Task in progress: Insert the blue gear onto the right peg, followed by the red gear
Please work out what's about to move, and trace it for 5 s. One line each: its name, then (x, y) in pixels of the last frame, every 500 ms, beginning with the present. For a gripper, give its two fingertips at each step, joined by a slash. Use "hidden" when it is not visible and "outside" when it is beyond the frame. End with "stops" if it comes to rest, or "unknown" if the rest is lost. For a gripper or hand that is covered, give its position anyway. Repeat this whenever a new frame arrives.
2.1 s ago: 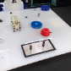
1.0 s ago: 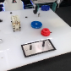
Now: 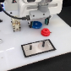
blue gear: (37, 25) (38, 24) (40, 23) (41, 22) (42, 22) (44, 24) (46, 31) (46, 39) (45, 42) (44, 44) (44, 45)
robot gripper: (31, 28)/(47, 25) (32, 27)/(46, 25) (34, 26)/(45, 24) (35, 25)/(47, 23) (36, 25)/(49, 23) (37, 28)/(52, 25) (38, 35)/(54, 32) (38, 42)/(54, 39) (37, 46)/(53, 42) (37, 47)/(52, 44) (37, 45)/(53, 42)

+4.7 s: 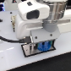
red gear: hidden hidden hidden (46, 32) (46, 32) (46, 32) (46, 32) (46, 32) (45, 32) (46, 31) (47, 28)
robot gripper: (37, 48)/(52, 45) (37, 42)/(53, 39) (37, 37)/(55, 33) (37, 31)/(56, 27) (35, 32)/(54, 29) (34, 34)/(52, 30) (35, 35)/(52, 32) (35, 36)/(53, 33) (37, 36)/(52, 33) (40, 35)/(51, 33) (42, 32)/(52, 30)

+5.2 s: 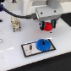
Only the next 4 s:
red gear: (48, 27) (51, 29) (51, 33) (49, 38) (48, 39) (47, 38) (44, 42) (44, 43) (44, 43)
robot gripper: (43, 30)/(53, 28) (45, 32)/(57, 30) (45, 37)/(57, 35) (43, 42)/(55, 40) (42, 43)/(54, 41) (41, 42)/(53, 40) (38, 46)/(50, 44) (39, 47)/(50, 45) (37, 42)/(57, 39)

